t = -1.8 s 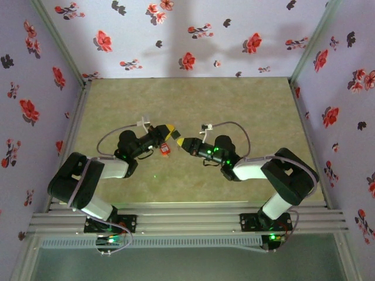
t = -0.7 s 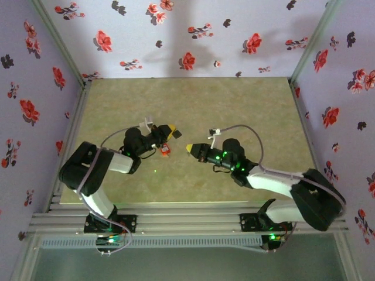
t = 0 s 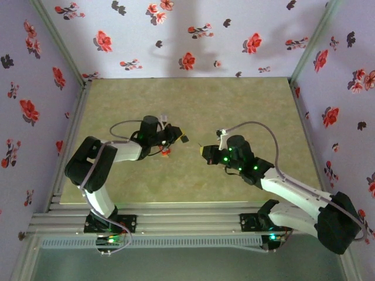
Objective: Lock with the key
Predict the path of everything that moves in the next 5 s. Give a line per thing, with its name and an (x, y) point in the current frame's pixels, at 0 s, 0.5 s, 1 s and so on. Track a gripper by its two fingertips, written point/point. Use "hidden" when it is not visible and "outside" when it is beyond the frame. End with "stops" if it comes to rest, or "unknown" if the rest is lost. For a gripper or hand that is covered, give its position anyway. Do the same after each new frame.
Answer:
small silver keys: (201, 148) (205, 149) (209, 153) (209, 155) (210, 157) (210, 158) (208, 155) (202, 149) (196, 144) stops
robot's left gripper: (184, 133)/(184, 133) (188, 136)/(189, 136) (188, 136)/(189, 136) (190, 135)/(190, 135) (188, 136)/(191, 135) (187, 136)/(194, 134) (173, 126)/(187, 121) (150, 138)/(168, 134) (146, 136)/(164, 132) stops
robot's right gripper: (202, 149)/(203, 149) (207, 150)/(207, 150) (211, 155)/(211, 155) (211, 156)/(211, 156) (211, 159)/(211, 159) (211, 160)/(211, 160) (210, 159)/(210, 159) (202, 147)/(202, 147) (197, 140)/(197, 140) stops

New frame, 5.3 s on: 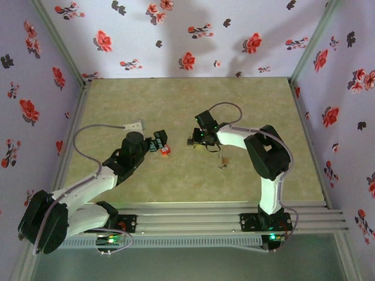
robot's right gripper: (197, 139)/(198, 139) (195, 138)/(200, 139) (197, 134)/(209, 135) (209, 144)/(230, 145) (222, 159)/(244, 161) (222, 163)/(238, 164) (220, 164)/(233, 164) (220, 164)/(231, 164) (221, 163)/(228, 163) stops

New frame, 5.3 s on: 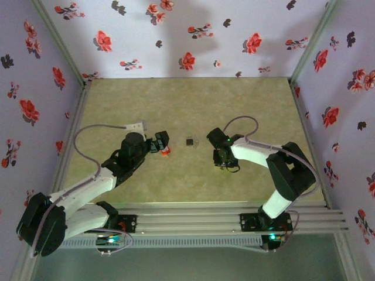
brass padlock with keys: (224, 162) (224, 162) (224, 162) (221, 160) (213, 158) (203, 155) (194, 155) (192, 156) (192, 154) stops
robot's left gripper: (147, 135)/(165, 132) (147, 135)/(165, 132) (147, 135)/(165, 132) (150, 137)/(168, 134) (159, 139)/(176, 137) (167, 141)/(182, 139) (177, 144)/(189, 142) (184, 146)/(192, 144) (189, 146)/(194, 145) (192, 146)/(194, 145) (192, 146)/(193, 145)
robot's right gripper: (221, 162)/(228, 163) (222, 162)/(227, 162) (222, 162)/(226, 162) (222, 162)/(225, 162) (211, 154)/(214, 154) (203, 156)/(206, 156) (196, 158)/(199, 158) (194, 158)/(196, 158) stops

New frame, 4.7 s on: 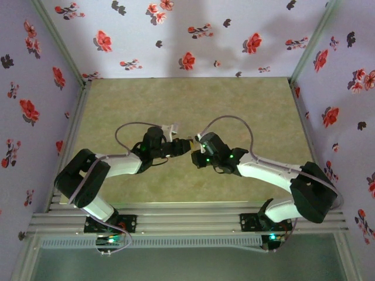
brass padlock with keys: (193, 153) (193, 153) (192, 153) (192, 153) (192, 153) (194, 153) (196, 154) (198, 154) (200, 157) stops
robot's left gripper: (192, 146)/(194, 145) (192, 145)/(193, 145) (193, 146)/(193, 145) (193, 145)/(193, 145) (193, 145)/(193, 145) (194, 143)/(195, 143) (196, 143)/(196, 143) (198, 145)/(199, 145) (199, 147)/(199, 147) (193, 139)/(195, 138) (195, 140)/(196, 139)
robot's right gripper: (194, 156)/(196, 156) (194, 156)/(196, 155) (192, 156)/(198, 155) (191, 157)/(198, 155) (192, 156)/(196, 155) (193, 155)/(195, 155) (196, 157)/(197, 156) (198, 160)/(199, 159) (200, 162)/(200, 161) (199, 167)/(199, 167) (201, 165)/(201, 164)

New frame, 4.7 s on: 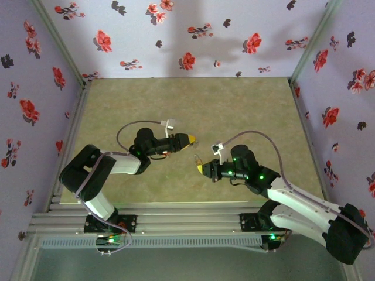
brass padlock with keys: (199, 162) (200, 158) (201, 155) (202, 155) (203, 154) (203, 154) (204, 154) (204, 154) stops
robot's left gripper: (193, 140)/(195, 138) (197, 141)/(198, 140) (200, 143)/(200, 142) (203, 145)/(203, 145) (203, 146)/(203, 145) (203, 145)/(203, 145) (203, 146)/(203, 146) (203, 146)/(204, 146) (204, 145)/(204, 145) stops
robot's right gripper: (200, 167)/(200, 166) (200, 163)/(201, 163) (202, 160)/(202, 160) (203, 158)/(203, 158) (203, 158)/(204, 158) (204, 158)/(204, 158) (204, 159)/(204, 158) (204, 158)/(204, 158) (205, 157)/(205, 157) (206, 156)/(206, 156) (207, 154)/(207, 154)

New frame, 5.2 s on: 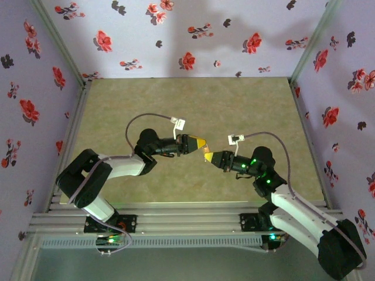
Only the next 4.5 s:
brass padlock with keys: (206, 151) (207, 150) (208, 149) (209, 151) (204, 159) (204, 161) stops
robot's left gripper: (206, 143)/(206, 143) (207, 142)/(207, 142) (208, 144)/(208, 146) (202, 144)/(201, 146) (202, 146)/(203, 147) (204, 149)/(205, 150) (206, 154)/(206, 155) (206, 154)/(207, 155) (206, 155)/(206, 155) (205, 151)/(205, 151)
robot's right gripper: (207, 154)/(207, 154) (207, 153)/(207, 153) (208, 153)/(208, 153) (210, 154)/(210, 154) (204, 165)/(204, 165) stops

